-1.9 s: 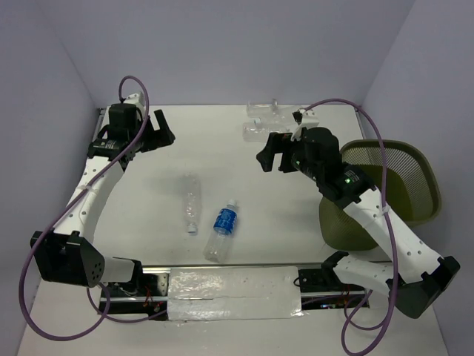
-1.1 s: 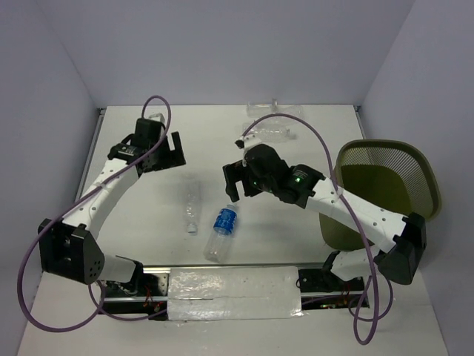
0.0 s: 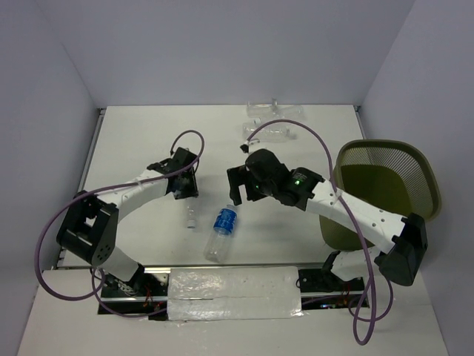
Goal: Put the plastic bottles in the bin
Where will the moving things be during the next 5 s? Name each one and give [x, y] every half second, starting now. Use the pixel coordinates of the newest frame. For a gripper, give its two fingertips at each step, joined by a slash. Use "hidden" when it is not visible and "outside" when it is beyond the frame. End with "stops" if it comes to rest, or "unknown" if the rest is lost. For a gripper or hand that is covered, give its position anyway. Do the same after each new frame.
clear plastic bottle: [191, 199] [212, 154] [223, 158] [229, 156] [270, 131] [361, 143] [399, 180] [385, 210] hidden hidden hidden
blue-label plastic bottle: [221, 231] [221, 231] [221, 231] [221, 231] [221, 231] [221, 231] [221, 231] [221, 231] [219, 229] [228, 179] [235, 162]
robot's left gripper: [188, 197]/[197, 195] [209, 154]/[220, 155] [220, 158]/[229, 159] [220, 158]/[231, 160] [207, 157]/[226, 160] [193, 162]/[213, 164] [206, 192]/[228, 196] [212, 210]/[235, 217] [210, 226]/[228, 233] [231, 190]/[244, 195] [234, 166]/[245, 169]
robot's right gripper: [231, 195]/[255, 186] [229, 148]/[255, 145] [226, 138]/[250, 142] [222, 138]/[237, 142] [256, 117]/[272, 121] [396, 110]/[417, 122] [405, 143]/[435, 164] [372, 124]/[409, 142] [340, 123]/[375, 134] [307, 104]/[340, 109] [263, 135]/[289, 140]

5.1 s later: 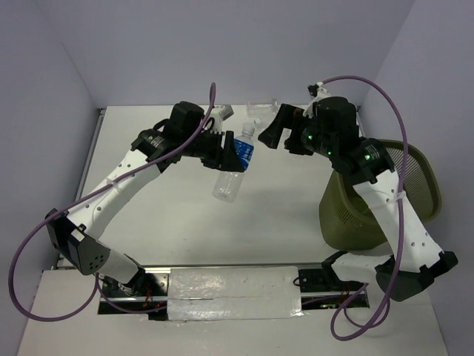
blue-label plastic bottle: [236, 162] [236, 164] [240, 163] [301, 141] [387, 156] [377, 205] [369, 200] [372, 204] [372, 212] stops
robot's left gripper: [234, 167]/[245, 170] [235, 169]/[246, 171] [230, 169]/[248, 174] [203, 158]/[225, 161] [204, 147]/[229, 145] [222, 146]/[245, 140] [238, 140]/[256, 127] [252, 145]/[260, 124] [255, 140]/[259, 119] [253, 141]/[257, 120] [253, 144]/[256, 130]
robot's right gripper: [259, 135]/[283, 140] [242, 128]/[261, 134] [243, 130]/[251, 132] [315, 93]/[327, 96] [431, 122]/[444, 132] [385, 136]/[421, 157] [370, 129]/[405, 147] [376, 130]/[412, 149] [375, 130]/[410, 149] [372, 130]/[407, 148] [367, 130]/[402, 148]

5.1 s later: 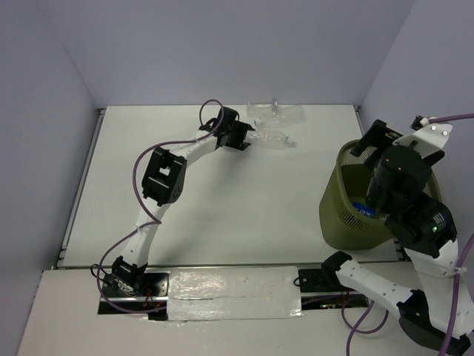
clear plastic bottle: [268, 139] [264, 122] [256, 141] [254, 149] [262, 155] [311, 151] [401, 152] [364, 196] hidden hidden [351, 202]
robot's left gripper: [251, 145]/[255, 131] [248, 120]/[256, 111] [241, 133]/[251, 128] [238, 138]/[248, 134] [238, 143]/[249, 139] [209, 135]/[229, 127] [194, 143]/[215, 135] [188, 142]/[210, 134] [169, 139]/[193, 130] [158, 149]/[182, 139] [165, 152]/[188, 143]
robot's right gripper: [367, 130]/[402, 148] [334, 120]/[370, 127] [267, 148]/[296, 137] [246, 160]/[270, 148] [241, 157]/[257, 150] [289, 139]/[310, 137] [386, 138]/[410, 152] [371, 137]/[405, 155] [251, 89]/[282, 91] [250, 108]/[272, 116] [262, 105]/[279, 119]

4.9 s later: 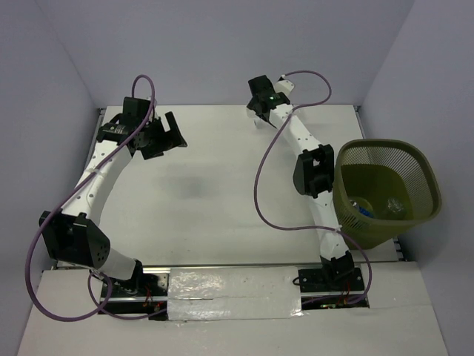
clear plastic bottle: [351, 203] [350, 197] [348, 191] [348, 190] [349, 190] [352, 190] [352, 190] hidden [352, 190] hidden hidden
clear plastic bottle: [281, 117] [281, 117] [281, 117] [281, 117] [282, 120] [288, 124] [280, 115] [340, 94] [409, 118] [404, 157] hidden
robot's left gripper: [164, 154]/[187, 144] [168, 152]/[190, 144] [170, 153]/[192, 145] [170, 153]/[192, 145] [170, 154]/[193, 146] [172, 153]/[194, 145] [172, 154]/[194, 146] [170, 152]/[192, 145] [175, 151]/[196, 143] stops
robot's right gripper: [258, 108]/[276, 121] [271, 106]/[286, 121] [272, 108]/[286, 123] [272, 110]/[286, 125] [274, 115]/[287, 131] [278, 128]/[290, 140] [268, 119]/[280, 128] [268, 89]/[289, 91] [375, 132]/[400, 144] [374, 169]/[400, 188] [355, 157]/[388, 172]

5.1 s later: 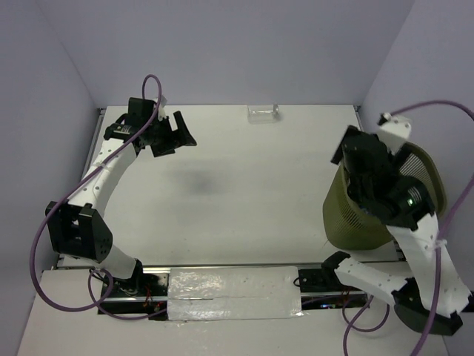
short clear plastic jar: [263, 113] [263, 113] [262, 112] [262, 112] [263, 114] [263, 114] [263, 113] [263, 113] [264, 115] [266, 116] [263, 87]
robot's left gripper: [176, 152]/[197, 143] [167, 155]/[190, 147] [163, 154]/[186, 147] [161, 152]/[185, 146] [161, 153]/[185, 147] [161, 156]/[185, 150] [160, 155]/[184, 150] [160, 155]/[184, 150] [160, 155]/[184, 150] [159, 155]/[184, 150] [155, 148]/[180, 142]
robot's right gripper: [344, 145]/[377, 158] [247, 95]/[273, 103] [252, 98]/[265, 116] [254, 101]/[263, 121] [257, 99]/[263, 119] [258, 100]/[262, 120] [259, 99]/[263, 119] [259, 100]/[263, 120] [259, 103]/[263, 121] [261, 107]/[267, 123] [250, 70]/[264, 84]

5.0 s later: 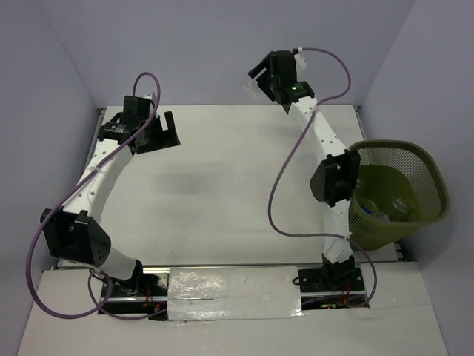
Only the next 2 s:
short clear plastic jar: [259, 86] [334, 101] [393, 147] hidden hidden
robot's right gripper: [250, 72]/[264, 87] [304, 97]/[329, 105] [393, 160]/[419, 180] [375, 165]/[407, 186] [299, 133]/[330, 140]

